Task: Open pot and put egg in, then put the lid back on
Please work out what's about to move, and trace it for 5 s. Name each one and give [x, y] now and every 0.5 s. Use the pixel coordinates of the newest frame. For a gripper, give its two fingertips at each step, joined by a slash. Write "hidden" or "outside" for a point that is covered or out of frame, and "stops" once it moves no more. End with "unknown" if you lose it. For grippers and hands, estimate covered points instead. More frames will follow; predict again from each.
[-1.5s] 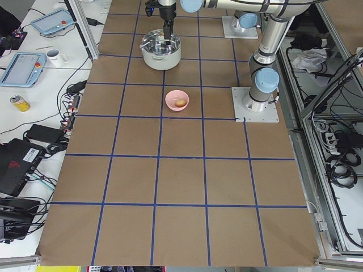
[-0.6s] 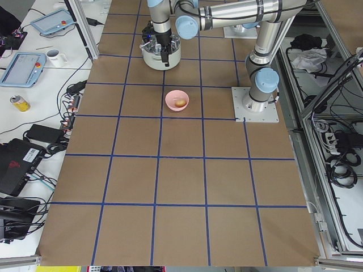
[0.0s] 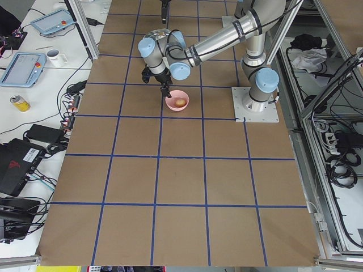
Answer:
brown egg: [180, 103] [180, 103] [180, 103] [180, 103] [181, 102] [181, 102] [178, 93] [175, 79] [170, 56] [168, 45] [166, 47]
glass pot lid: [161, 41] [161, 41] [161, 41] [161, 41] [161, 41] [161, 41] [159, 24] [158, 7] hidden hidden hidden
robot's left gripper: [170, 97]/[171, 85] [179, 102]/[179, 90] [180, 104]/[180, 92] [179, 106]/[180, 94] [180, 106]/[180, 96] [181, 105]/[181, 99] [179, 102]/[180, 96] [173, 84]/[173, 78] [171, 55]/[170, 49] [170, 44]/[169, 38] [167, 50]/[166, 44]
robot's right gripper: [164, 23]/[166, 15] [165, 37]/[166, 28] [164, 41]/[165, 33] [162, 42]/[163, 33] [162, 41]/[163, 34] [162, 40]/[162, 35] [159, 27]/[160, 23] outside outside stops

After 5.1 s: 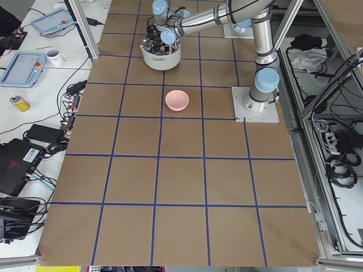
glass pot lid: hidden hidden hidden hidden hidden hidden [156, 20] [158, 28] [160, 36] [161, 40] [161, 41]
robot's left gripper: [167, 51]/[165, 45] [167, 52]/[165, 47] [167, 50]/[164, 40] [173, 41]/[170, 30] [185, 35]/[182, 24] [186, 36]/[185, 25] [178, 46]/[180, 35] stops
robot's right gripper: outside outside outside outside outside outside [159, 17]/[159, 13] [159, 30]/[160, 26] [161, 36]/[162, 32] [162, 38]/[162, 34] [163, 39]/[164, 35]

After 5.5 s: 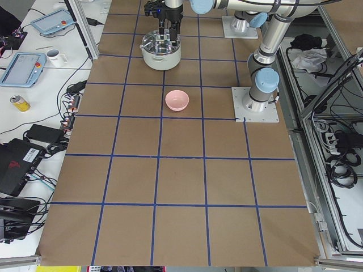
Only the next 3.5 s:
robot's right gripper: [162, 39]/[162, 35] [162, 40]/[162, 35] [163, 40]/[164, 36] [163, 40]/[164, 34] [166, 27]/[167, 19] outside outside outside

